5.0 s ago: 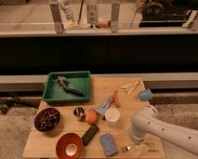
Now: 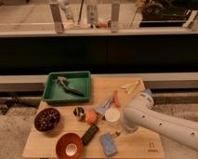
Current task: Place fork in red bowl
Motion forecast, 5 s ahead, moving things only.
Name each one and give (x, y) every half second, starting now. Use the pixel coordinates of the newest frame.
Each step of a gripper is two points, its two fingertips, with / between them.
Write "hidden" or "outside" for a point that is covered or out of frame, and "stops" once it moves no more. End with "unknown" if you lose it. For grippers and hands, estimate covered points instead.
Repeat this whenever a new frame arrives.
metal fork: (123, 131) hidden hidden hidden hidden hidden hidden hidden hidden (76, 135) (73, 140)
robot's right gripper: (122, 130)/(122, 129) (114, 131)/(113, 130) (105, 133)/(104, 131) (100, 133)/(99, 132) (95, 134)/(94, 133) (92, 135)/(91, 133) (89, 135)/(88, 134) (86, 134)/(85, 133) (83, 135)/(82, 134) (79, 136)/(78, 135) (74, 139)/(73, 138)

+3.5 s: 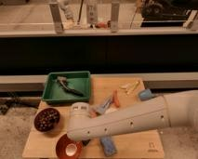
metal fork: hidden hidden (76, 135) (73, 140) (70, 144) (69, 146) (69, 146) (71, 146) (73, 144) stops
robot's right gripper: (86, 134)/(85, 133) (83, 135)/(82, 134) (79, 136)/(78, 135) (74, 139)/(73, 138) (71, 144)/(69, 143) (71, 148)/(67, 147) (79, 148)/(60, 147) (82, 148)/(57, 147) (82, 148)/(57, 145) stops

